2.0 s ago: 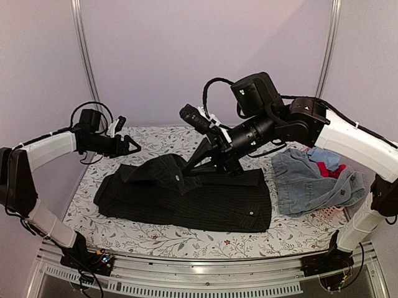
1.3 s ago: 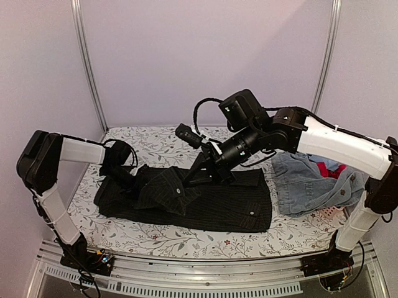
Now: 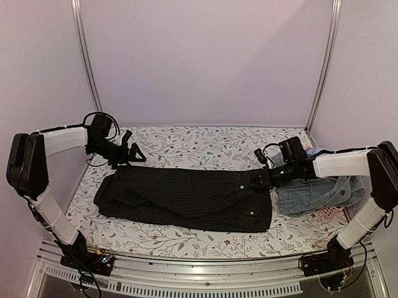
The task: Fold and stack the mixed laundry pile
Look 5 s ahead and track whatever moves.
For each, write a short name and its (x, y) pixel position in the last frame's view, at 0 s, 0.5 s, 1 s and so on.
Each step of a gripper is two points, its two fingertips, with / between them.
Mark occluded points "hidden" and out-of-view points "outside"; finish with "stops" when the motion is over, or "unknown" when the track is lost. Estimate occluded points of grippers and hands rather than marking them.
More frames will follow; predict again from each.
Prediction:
black pinstriped shirt: (186, 198) (186, 198) (186, 198) (186, 198) (189, 195) (187, 196) (190, 195) (193, 194) (195, 193) (195, 193) (198, 186)
left gripper: (146, 160)/(131, 166) (145, 157)/(129, 164) (146, 157)/(130, 165) (150, 169)/(138, 177) (149, 168)/(138, 179) (173, 133)/(167, 140) (183, 137)/(177, 143) (192, 143)/(187, 148) (191, 134)/(185, 141) (177, 174)/(174, 177) (185, 164)/(182, 167)
right gripper: (250, 184)/(252, 187) (252, 179)/(255, 183) (248, 171)/(253, 176) (232, 170)/(237, 174) (227, 191)/(232, 195) (219, 188)/(223, 193) (217, 191)/(222, 195) (216, 194)/(221, 198) (213, 179)/(218, 182) (208, 174)/(212, 178) (215, 164)/(218, 167)

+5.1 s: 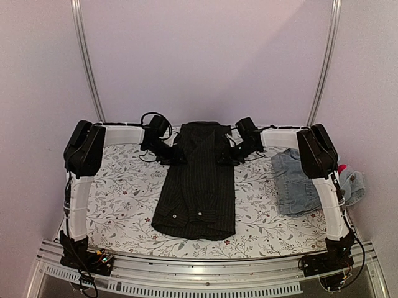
black pinstriped shirt: (199, 184) (199, 184) (199, 184) (199, 184) (199, 184) (199, 188) (200, 178) (200, 165) (200, 160) stops
left gripper: (187, 161)/(185, 164) (166, 123)/(165, 126) (153, 189)/(145, 195) (152, 220)/(144, 226) (161, 224)/(158, 227) (166, 227)/(164, 230) (173, 202)/(171, 204) (179, 161)/(177, 163) (180, 151)/(178, 153) (180, 154)/(178, 156) (178, 133)/(169, 141)
right gripper: (216, 161)/(220, 165) (224, 120)/(226, 124) (233, 188)/(242, 193) (234, 219)/(241, 225) (228, 225)/(231, 229) (225, 228)/(228, 231) (225, 205)/(228, 207) (225, 164)/(227, 166) (225, 158)/(227, 160) (224, 155)/(226, 158) (229, 139)/(238, 148)

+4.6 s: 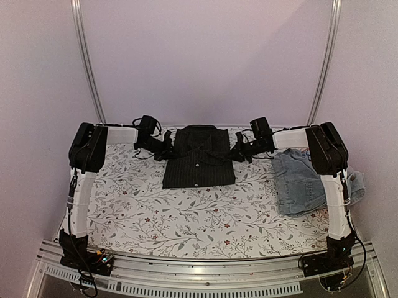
left gripper: (180, 155)/(178, 157) (178, 130)/(167, 139) (169, 133)/(156, 145) (169, 134)/(157, 145) (170, 134)/(158, 145) (170, 138)/(157, 149) (170, 138)/(157, 149) (170, 137)/(157, 148) (170, 135)/(158, 146) (170, 136)/(158, 146) (176, 144)/(164, 154)
right gripper: (224, 155)/(226, 158) (229, 136)/(239, 146) (203, 162)/(208, 170) (203, 163)/(208, 169) (217, 140)/(222, 145) (221, 143)/(226, 147) (208, 152)/(213, 157) (213, 163)/(218, 167) (205, 153)/(210, 157) (206, 147)/(211, 152) (205, 141)/(212, 149)

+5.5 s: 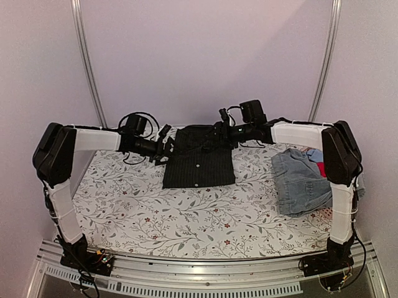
black pinstriped shirt: (200, 159) (200, 160) (200, 162) (200, 162) (199, 174) (199, 178) (199, 178) (199, 177) (196, 190) (194, 198) (195, 208)
left gripper: (181, 151)/(169, 162) (187, 152)/(178, 164) (192, 153)/(184, 165) (195, 158)/(187, 167) (189, 170)/(179, 179) (175, 187)/(166, 196) (187, 205)/(180, 215) (197, 209)/(190, 220) (193, 211)/(189, 217) (189, 207)/(186, 211) (187, 190)/(184, 194)
right gripper: (205, 136)/(213, 147) (200, 147)/(210, 155) (199, 149)/(208, 158) (202, 158)/(210, 166) (205, 177)/(213, 185) (196, 162)/(205, 168) (194, 169)/(202, 174) (193, 177)/(201, 183) (197, 192)/(204, 198) (195, 191)/(201, 197) (190, 186)/(196, 194)

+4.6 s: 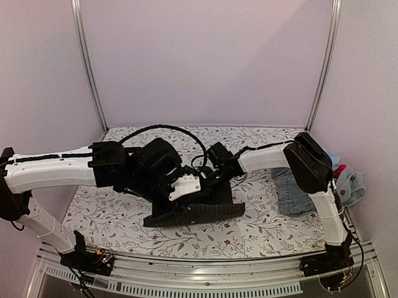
black pinstriped shirt: (193, 199) (195, 209) (196, 205) (197, 201) (196, 197) (194, 194) (192, 191) (186, 186) stops
left gripper: (189, 206)/(186, 210) (187, 189)/(183, 192) (187, 179)/(181, 183) (188, 168)/(178, 172) (184, 167)/(174, 171) (175, 171)/(169, 175) (167, 173)/(164, 176) (163, 147)/(150, 155) (174, 179)/(167, 186) (181, 188)/(171, 195) (200, 199)/(184, 206)
right gripper: (194, 189)/(200, 196) (189, 185)/(195, 193) (203, 177)/(211, 185) (217, 170)/(226, 178) (223, 168)/(231, 174) (222, 170)/(228, 174) (221, 170)/(226, 173) (217, 158)/(229, 163) (190, 186)/(197, 194) (211, 178)/(219, 188) (228, 177)/(236, 187)

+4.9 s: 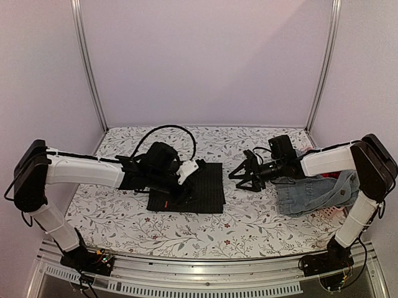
black pinstriped shirt: (187, 188) (188, 188) (190, 189) (192, 192) (197, 189) (231, 143) (238, 153) (201, 187) (199, 185) (196, 186) (175, 190)
left gripper: (198, 199)/(182, 206) (214, 203)/(197, 211) (226, 206)/(209, 214) (226, 204)/(210, 211) (224, 203)/(208, 211) (193, 177)/(178, 188) (168, 160)/(156, 173) (151, 158)/(142, 169) (174, 172)/(164, 179) (184, 188)/(178, 194) (168, 167)/(158, 174)
right gripper: (228, 176)/(236, 186) (227, 182)/(235, 193) (224, 187)/(232, 198) (217, 188)/(223, 196) (217, 178)/(223, 185) (239, 133)/(243, 137) (224, 156)/(228, 159) (186, 190)/(191, 193) (210, 136)/(216, 139) (212, 174)/(219, 178) (207, 166)/(216, 172)

